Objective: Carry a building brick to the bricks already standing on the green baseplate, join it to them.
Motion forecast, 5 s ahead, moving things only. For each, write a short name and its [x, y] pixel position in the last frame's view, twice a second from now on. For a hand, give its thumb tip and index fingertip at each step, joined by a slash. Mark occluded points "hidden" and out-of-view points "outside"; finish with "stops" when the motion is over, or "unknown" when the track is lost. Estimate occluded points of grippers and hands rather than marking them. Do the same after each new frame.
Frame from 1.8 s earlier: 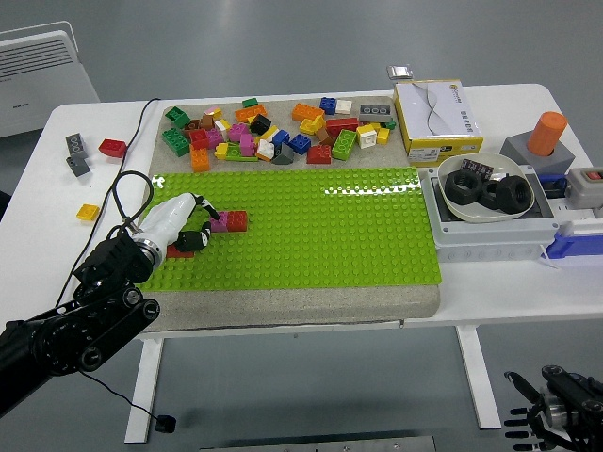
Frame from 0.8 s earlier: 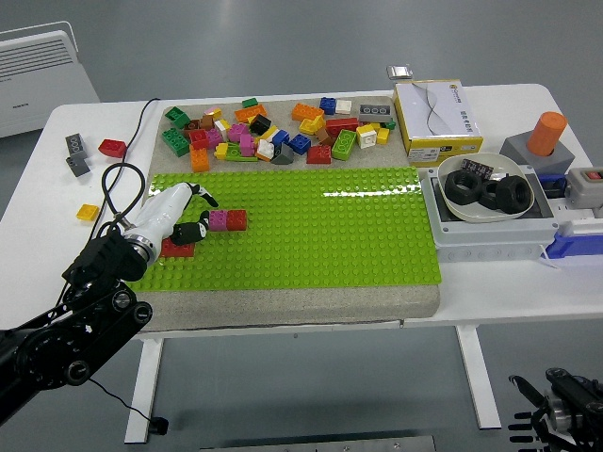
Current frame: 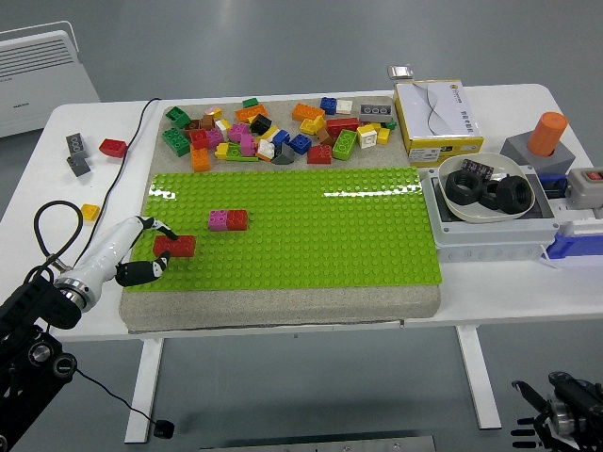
left robot hand: [168, 252]/[177, 238] [163, 263]/[166, 222] [167, 253]/[170, 211] [167, 254]/[171, 224] [167, 255]/[173, 233] [168, 255]/[173, 229] [169, 257]/[171, 219] [169, 258]/[171, 217] [168, 257]/[173, 224] [166, 257]/[172, 233] [164, 255]/[171, 235]

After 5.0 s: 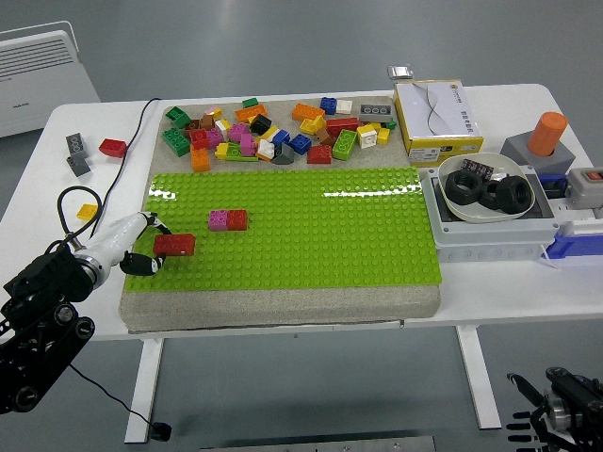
long red brick: [174, 245] [176, 241] [181, 235] [185, 235] [187, 238] [187, 238] [187, 238] [187, 238] [187, 238] [186, 239] [187, 230]
small pink brick: [238, 132] [238, 132] [238, 132] [238, 132] [238, 132] [238, 132] [238, 132] [238, 132] [238, 132] [204, 95] [154, 88]
left robot hand: [164, 255]/[171, 235] [167, 251]/[174, 231] [171, 242]/[175, 232] [177, 241]/[178, 237] [177, 241]/[182, 233] [176, 237]/[187, 226] [181, 243]/[192, 219] [181, 257]/[188, 212] [182, 255]/[187, 223] [181, 249]/[187, 230] [181, 240]/[187, 220]
human hand on the left: outside outside outside [2, 100]/[8, 111] [33, 97]/[38, 106] [79, 97]/[79, 102] [110, 91]/[108, 101] [160, 80]/[155, 88] [233, 103]/[231, 116] [209, 83]/[206, 94] [163, 82]/[157, 89]
human hand on the right: outside outside outside outside outside outside [276, 63]/[280, 67] [314, 83]/[320, 86] [310, 76]/[313, 81] [306, 69]/[309, 73] [302, 81]/[305, 86]

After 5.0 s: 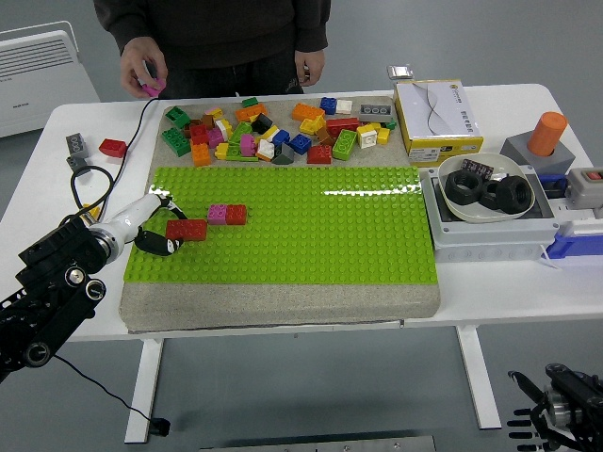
long red brick: [187, 230] [186, 223] [184, 219] stops
small pink brick: [154, 88] [157, 89] [155, 88] [121, 117] [102, 177] [134, 230] [142, 241] stops
left robot hand: [181, 240]/[187, 220] [183, 234]/[186, 214] [181, 229]/[183, 210] [183, 223]/[186, 204] [185, 224]/[190, 205] [186, 227]/[190, 208] [183, 226]/[188, 203] [183, 226]/[190, 202] [190, 224]/[196, 196] [185, 222]/[189, 184] [206, 218]/[193, 193]
human hand on the left: [163, 82]/[157, 89] [165, 82]/[156, 95] [160, 80]/[150, 93] [127, 109]/[114, 123] [107, 168]/[93, 182] [120, 217]/[110, 227] [110, 97]/[100, 102] [100, 0]/[89, 3] outside outside outside
human hand on the right: [302, 81]/[305, 86] [301, 81]/[305, 85] [301, 82]/[304, 86] [300, 80]/[304, 83] [293, 69]/[296, 73] [268, 33]/[268, 39] [268, 61]/[272, 67] [244, 78]/[251, 83] [128, 72]/[134, 77] outside outside

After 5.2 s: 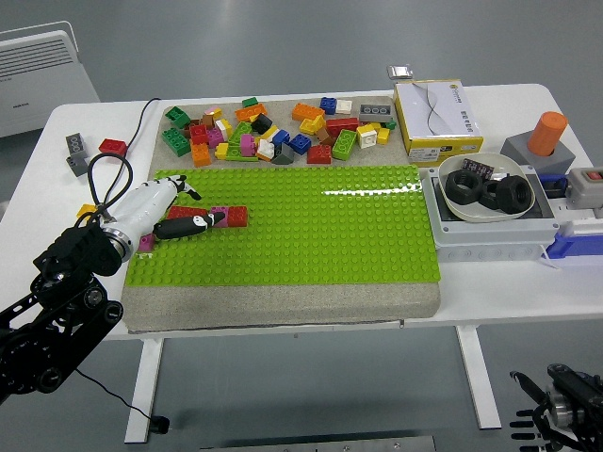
left robot hand: [223, 215]/[200, 199] [215, 213]/[191, 208] [213, 218]/[188, 213] [211, 218]/[187, 214] [211, 220]/[185, 215] [215, 219]/[188, 215] [204, 212]/[180, 209] [166, 187]/[146, 173] [197, 224]/[179, 203] [195, 234]/[182, 226] [182, 224]/[169, 211]
right robot hand: [511, 374]/[516, 413] [510, 373]/[516, 412] [510, 373]/[515, 413] [511, 374]/[515, 413] [511, 375]/[516, 414] [511, 374]/[516, 413] [511, 375]/[516, 414] [514, 383]/[519, 423] [506, 390]/[512, 432] stops

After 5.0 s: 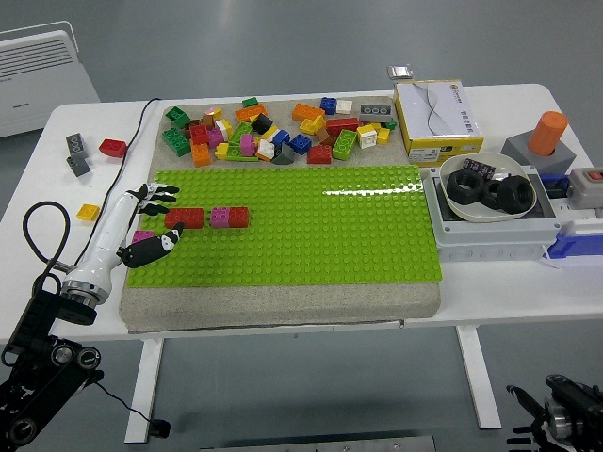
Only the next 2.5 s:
left robot hand: [182, 224]/[169, 211] [140, 204]/[128, 189] [115, 209]/[118, 179] [119, 244]/[123, 202] [123, 245]/[133, 209] [139, 245]/[151, 208]

